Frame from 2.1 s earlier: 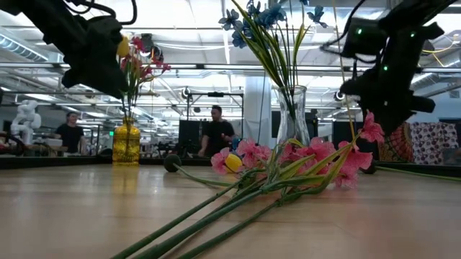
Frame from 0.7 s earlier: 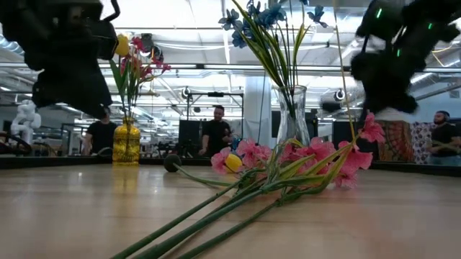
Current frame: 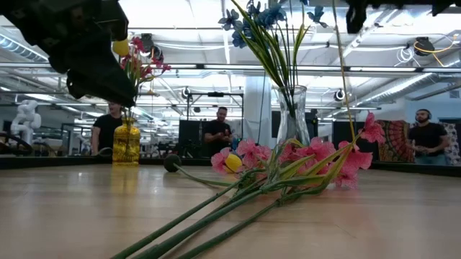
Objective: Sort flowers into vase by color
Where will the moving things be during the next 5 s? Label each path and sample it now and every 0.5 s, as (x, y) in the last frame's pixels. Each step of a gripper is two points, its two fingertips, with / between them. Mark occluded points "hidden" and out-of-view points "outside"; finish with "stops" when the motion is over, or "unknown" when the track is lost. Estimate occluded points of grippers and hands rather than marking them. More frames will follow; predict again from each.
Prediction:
dark ball-headed flower stem: (339, 22) (303, 32) (303, 44) (300, 58) (293, 75) (292, 85) stops
robot's left gripper: (133, 103)/(134, 94) (135, 103)/(137, 94) (136, 102)/(137, 93) (139, 100)/(142, 91) (141, 98)/(143, 89) (142, 96)/(145, 87) (150, 88)/(154, 78) (154, 82)/(158, 71) (154, 82)/(159, 71) (154, 83)/(158, 72) (160, 88)/(166, 78)
robot's right gripper: outside outside outside (293, 19)/(293, 19) (286, 47)/(284, 51) (302, 49)/(296, 62) (317, 50)/(314, 63) (336, 60)/(335, 64) (350, 80)/(350, 81) (339, 106)/(339, 106) (316, 125)/(316, 125)

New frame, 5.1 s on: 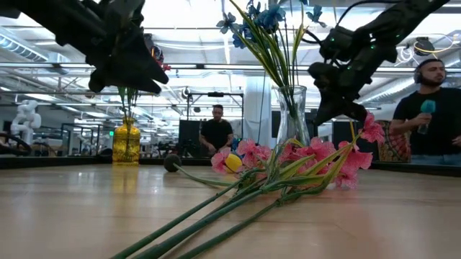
dark ball-headed flower stem: (205, 180) (205, 180) (205, 180) (205, 180) (205, 180) (205, 180) (183, 163) (146, 136) (109, 109) (148, 45) (192, 20)
robot's left gripper: (161, 89)/(168, 80) (171, 112)/(179, 104) (196, 123)/(207, 114) (177, 135)/(192, 129) (177, 144)/(194, 137) (169, 173)/(186, 168) (164, 177)/(173, 175) (131, 153)/(132, 153) (130, 97)/(131, 97) (158, 8)/(159, 7) outside
robot's right gripper: (314, 125)/(314, 125) (319, 130)/(319, 130) (320, 130)/(320, 130) (329, 135)/(329, 135) (333, 137)/(333, 137) (335, 137)/(335, 137) (346, 141)/(346, 141) (379, 153)/(379, 153) (416, 164)/(416, 164) (408, 154)/(408, 155) (399, 153)/(399, 153)

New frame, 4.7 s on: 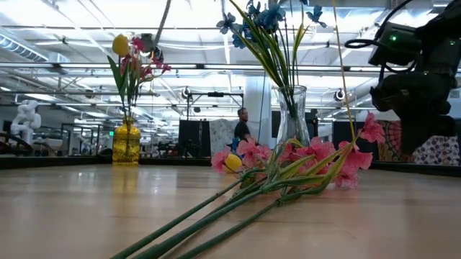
dark ball-headed flower stem: (164, 20) (211, 21) (259, 21) (298, 24) (302, 33) (305, 43) (299, 43) (293, 42) (301, 53) (313, 66) (318, 72)
clear glass vase: (292, 131) (292, 131) (292, 131) (294, 131) (299, 132) (305, 132) stops
blue flower bunch: (278, 63) (278, 63) (277, 63) (277, 63) (281, 66) (284, 68) (284, 69) (283, 69) (285, 68) (288, 65) (289, 65)
robot's left gripper: outside outside outside outside outside (302, 10)/(308, 4) (292, 12)/(300, 5) outside (275, 2)/outside (273, 4)/outside outside
robot's right gripper: (406, 155)/(406, 155) (398, 152)/(398, 152) (390, 149)/(390, 149) (394, 149)/(394, 149) (383, 141)/(383, 141) (391, 143)/(391, 143) (426, 149)/(426, 149) (415, 139)/(415, 139) (404, 134)/(404, 134) (404, 134)/(404, 134) (419, 134)/(419, 134)

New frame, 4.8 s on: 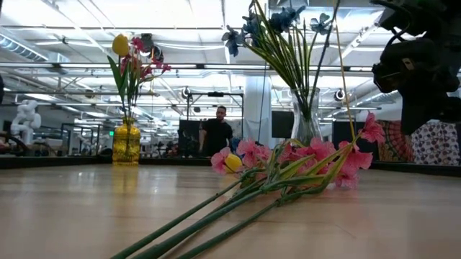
pink flower bunch: (275, 181) (275, 181) (275, 181) (275, 181) (275, 181) (275, 181) (272, 183) (264, 189) (274, 187) (271, 184) (269, 182)
robot's left gripper: outside (200, 15)/(202, 8) (151, 31)/(148, 21) (144, 37)/(140, 27) (145, 37)/(140, 28) (140, 43)/(136, 34) (141, 44)/(136, 35) (142, 48)/(137, 40) (140, 52)/(136, 44) stops
robot's right gripper: (406, 135)/(406, 135) (429, 113)/(429, 113) (409, 71)/(409, 71) (362, 102)/(369, 105) (293, 116)/(326, 130) (275, 127)/(308, 140) (259, 184)/(296, 197) (260, 220)/(280, 226) (244, 170)/(244, 171) (276, 155)/(278, 156) (284, 152)/(306, 161)

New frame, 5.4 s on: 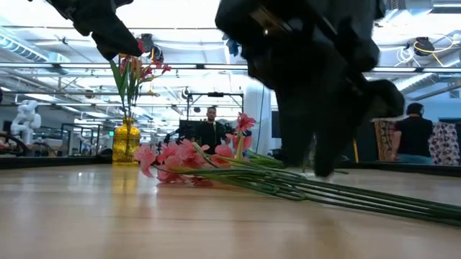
pink flower bunch: (267, 180) (270, 180) (276, 160) hidden hidden hidden hidden hidden hidden hidden hidden
robot's left gripper: (140, 54)/(136, 46) (140, 54)/(137, 46) (140, 54)/(136, 47) (141, 53)/(137, 45) (157, 19)/(154, 6) outside outside outside outside outside outside
robot's right gripper: (300, 165)/(326, 175) (367, 239)/(385, 237) (386, 200)/(386, 200) (363, 16)/(363, 16) outside outside outside outside outside stops

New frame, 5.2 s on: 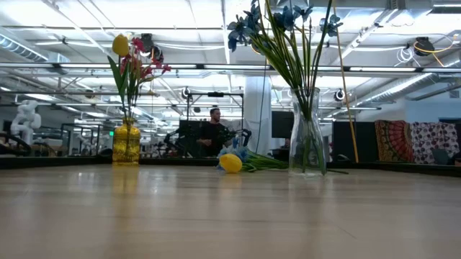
pink flower bunch: hidden hidden (143, 7) (128, 7) (130, 16) (145, 23) (147, 32) (139, 44) (135, 52) (135, 47) (133, 32)
robot's left gripper: outside outside outside outside outside outside (149, 20)/(149, 20) (143, 55)/(143, 55) (141, 56)/(141, 56) (139, 49)/(139, 49) (134, 15)/(134, 15)
robot's right gripper: outside outside outside (362, 29)/(362, 29) (345, 56)/(345, 56) (343, 48)/(343, 48) (353, 21)/(353, 21) stops

